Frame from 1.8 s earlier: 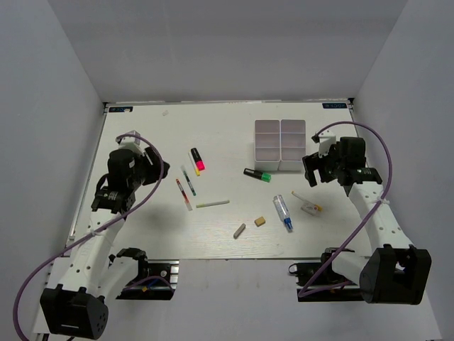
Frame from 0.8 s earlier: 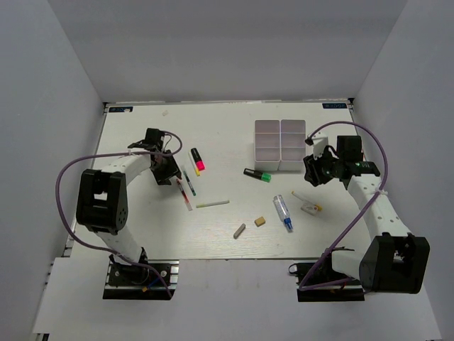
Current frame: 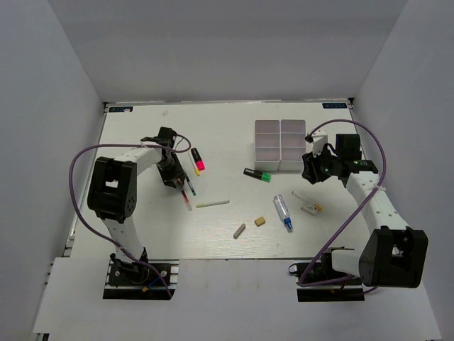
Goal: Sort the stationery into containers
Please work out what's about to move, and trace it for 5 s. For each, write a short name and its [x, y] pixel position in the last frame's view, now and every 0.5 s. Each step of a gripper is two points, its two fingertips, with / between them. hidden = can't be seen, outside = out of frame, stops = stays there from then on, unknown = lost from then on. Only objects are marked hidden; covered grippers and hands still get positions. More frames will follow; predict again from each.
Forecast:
red pen: [184, 195] [183, 195] [182, 195] [180, 199] [213, 159] [249, 119] [271, 107] [271, 115] [269, 131] stops
robot's left gripper: [175, 186]/[183, 183] [178, 186]/[181, 185] [176, 187]/[183, 184] [177, 187]/[179, 186] [209, 150]/[211, 150] [254, 102]/[255, 102] [270, 94]/[272, 95] [272, 102]/[274, 102] [265, 102]/[273, 106] [247, 103]/[265, 110] [176, 177]/[197, 171]
robot's right gripper: [303, 175]/[311, 170] [302, 175]/[311, 170] [301, 175]/[310, 170] [300, 176]/[311, 169] [299, 173]/[299, 173] [295, 179]/[295, 179] [292, 181]/[292, 181] [292, 181]/[292, 181] [286, 189]/[296, 175] [281, 185]/[288, 173] [229, 177]/[232, 171]

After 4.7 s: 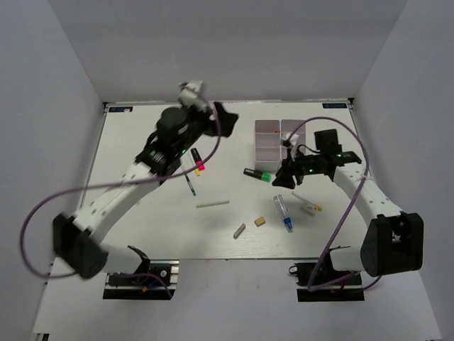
dark green pen: [189, 180] [189, 180] [189, 180] [189, 180] [191, 179] [195, 181] [221, 129] [255, 114] [256, 117] [261, 114] [265, 126]
robot's left gripper: [214, 110]/[237, 115] [163, 201]/[183, 191] [151, 221]/[170, 208] [152, 223]/[171, 210] [153, 223]/[172, 210] [159, 220]/[177, 208] [177, 211]/[197, 204] [185, 206]/[205, 201] [186, 208]/[205, 202] [186, 210]/[206, 204] [189, 211]/[209, 206]
robot's right gripper: [272, 183]/[275, 176] [205, 172]/[208, 165] [181, 176]/[187, 170] [183, 177]/[190, 169] [184, 177]/[187, 175] [188, 180]/[188, 180] [210, 122]/[210, 122] [248, 110]/[248, 110] [251, 115]/[251, 115] [257, 108]/[257, 108] [257, 113]/[257, 111]

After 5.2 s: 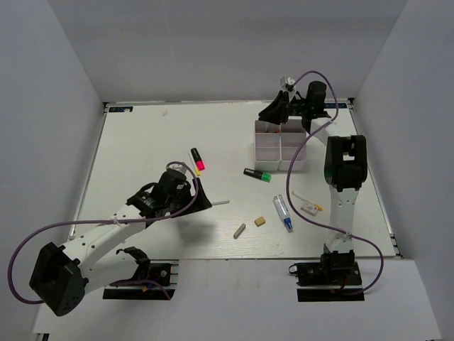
robot's left gripper: [191, 210]/[210, 205] [193, 205]/[213, 202] [208, 192]/[210, 192] [196, 172]/[211, 170] [186, 160]/[194, 157] [190, 160]/[197, 157] [185, 164]/[191, 162] [181, 165]/[189, 162] [181, 167]/[189, 165] [184, 161]/[193, 158] [184, 164]/[191, 162]
robot's right gripper: [259, 117]/[259, 114] [267, 104]/[270, 98] [309, 119]/[313, 117] [311, 173]/[313, 172] [309, 184]/[312, 182] [308, 186]/[311, 185] stops

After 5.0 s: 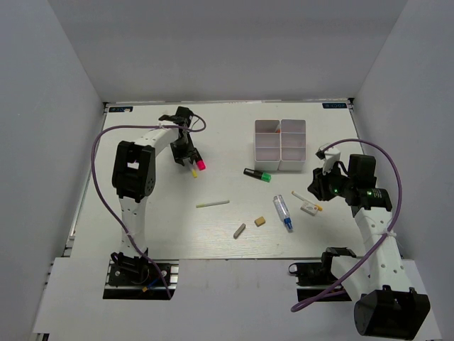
white marker with yellow cap: [192, 165] [195, 157] [224, 125] [260, 115] [268, 122] [272, 134] [273, 143] stops
robot's left gripper: [184, 164]/[191, 162] [185, 167]/[187, 166] [225, 119]/[226, 119] [261, 112]/[262, 113] [269, 115]/[270, 116] [272, 126]/[274, 128] [269, 123]/[276, 130] [233, 135]/[248, 144] [199, 182]/[218, 185] [190, 192]/[210, 195] [192, 195]/[212, 201]
robot's right gripper: [308, 188]/[313, 186] [308, 188]/[312, 185] [308, 187]/[308, 187] [308, 187]/[308, 187] [310, 187]/[310, 187] [311, 187]/[311, 187] [308, 189]/[315, 185] [301, 202]/[310, 194] [296, 201]/[304, 193] [296, 199]/[301, 194] [297, 197]/[298, 197]

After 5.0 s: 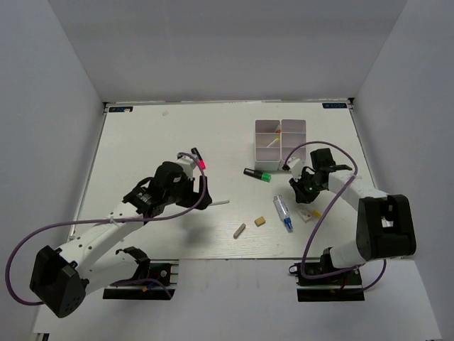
white marker with orange cap: [306, 206] [290, 161] [269, 144] [261, 134] [260, 134] [262, 146] stops
pale yellow-green marker: [213, 204] [213, 204] [213, 204] [213, 204] [213, 204] [213, 204] [212, 203] [212, 204] [222, 197] [253, 159] [269, 139]
robot's left gripper: [191, 195]/[211, 200] [194, 196]/[212, 204] [194, 195]/[212, 203] [194, 197]/[212, 204] [196, 196]/[214, 205] [204, 193]/[221, 205] [218, 193]/[227, 202] [226, 196]/[228, 197] [231, 194]/[232, 196] [272, 135]/[273, 136] [280, 123]/[282, 125]
robot's right gripper: [298, 200]/[298, 199] [280, 158]/[280, 157] [263, 138]/[263, 137] [256, 129]/[256, 128] [255, 127]/[256, 124] [259, 127]/[259, 124] [276, 143]/[277, 139] [279, 172]/[282, 165] [294, 169]/[294, 169] [300, 178]/[300, 178] [301, 183]/[301, 183]

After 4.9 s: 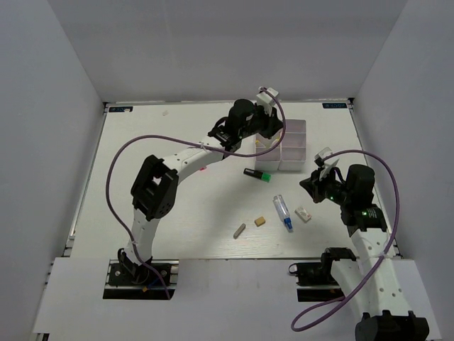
clear bottle with blue cap: [283, 213] [283, 213] [283, 213] [283, 213] [283, 213] [284, 213] [286, 211] [285, 177] [286, 131] [289, 118] [289, 115]
robot's left gripper: [281, 122]/[283, 123] [281, 117]/[283, 118] [277, 115]/[279, 116] [269, 116]/[282, 123] [230, 128]/[251, 136] [188, 185]/[209, 185] [184, 191]/[205, 189] [190, 199]/[211, 196] stops
robot's right gripper: [301, 182]/[301, 182] [302, 183]/[302, 183] [302, 185]/[302, 185] [293, 193]/[302, 185] [286, 203]/[297, 192] [278, 206]/[285, 199] [277, 206]/[283, 201] [269, 175]/[274, 170] [279, 122]/[284, 116] [278, 112]/[282, 107] [282, 110]/[285, 105]

